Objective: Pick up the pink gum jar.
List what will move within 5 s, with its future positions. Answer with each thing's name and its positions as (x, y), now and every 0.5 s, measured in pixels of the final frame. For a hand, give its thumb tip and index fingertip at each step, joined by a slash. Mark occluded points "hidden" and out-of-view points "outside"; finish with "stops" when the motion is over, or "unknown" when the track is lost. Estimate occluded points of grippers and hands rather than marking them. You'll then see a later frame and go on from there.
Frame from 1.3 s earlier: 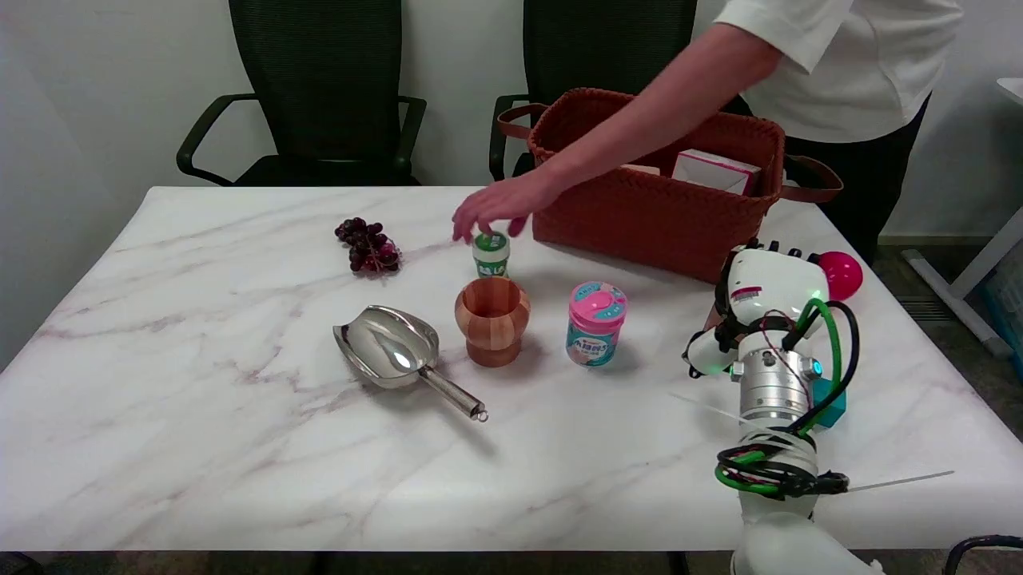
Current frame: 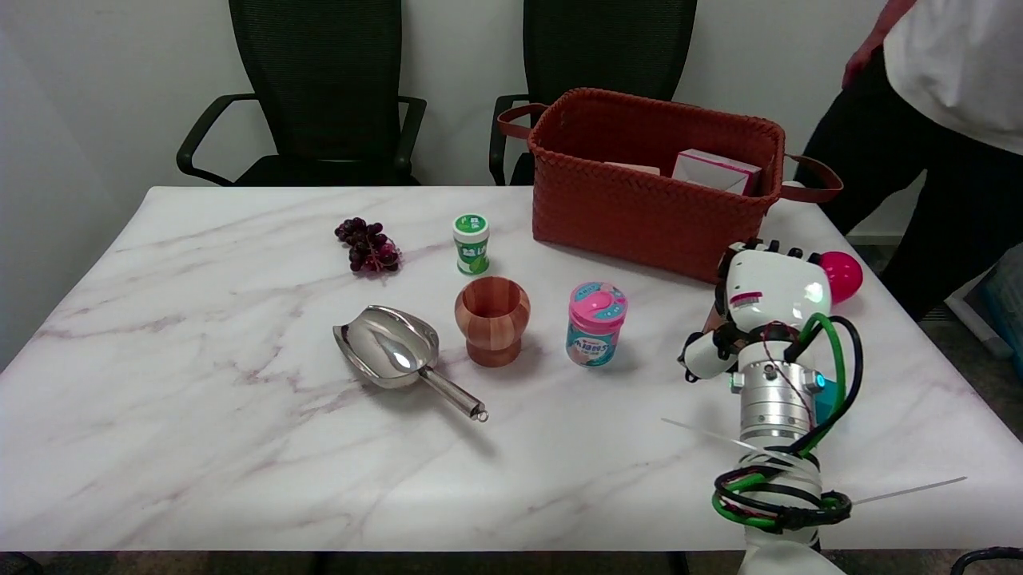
five-fingered robot hand: (691, 377) (657, 366) (630, 353) (611, 342) (596, 324) (586, 315) (573, 311) (557, 323) (563, 323) (573, 317) (567, 315)
human hand: (854, 88)/(846, 96) (871, 115)/(878, 126) (893, 134)/(900, 149) outside outside outside outside outside outside outside outside

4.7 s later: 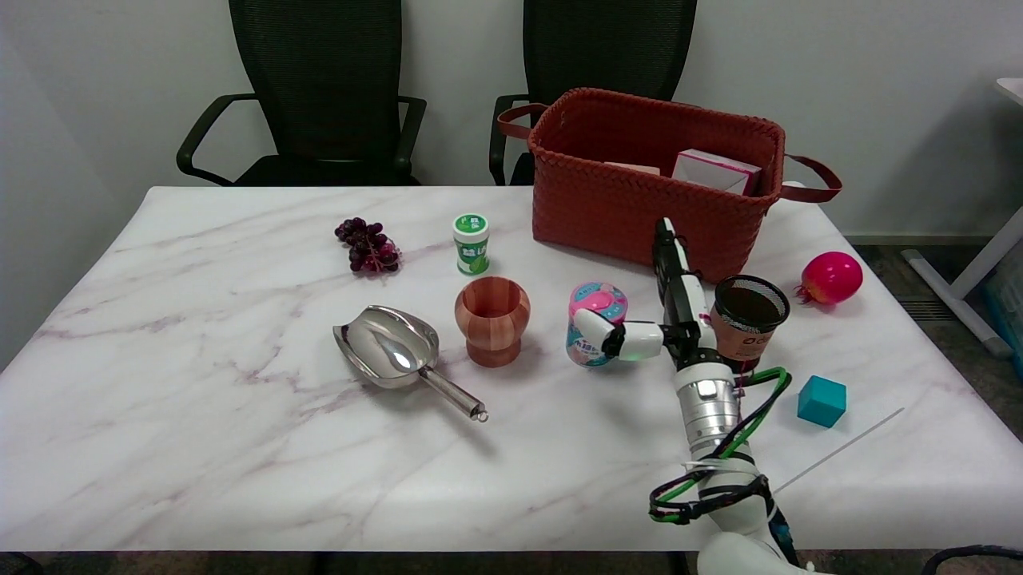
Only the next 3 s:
pink and white box: (711, 188) (711, 188) (711, 188) (711, 188) (711, 185) (796, 86) hidden
five-fingered robot hand: (577, 315) (566, 316) (560, 319) (556, 325) (555, 330) (558, 322) (560, 305)
human hand: outside outside outside (978, 105)/(970, 126) (736, 158)/(716, 180) (810, 75)/(794, 94) outside

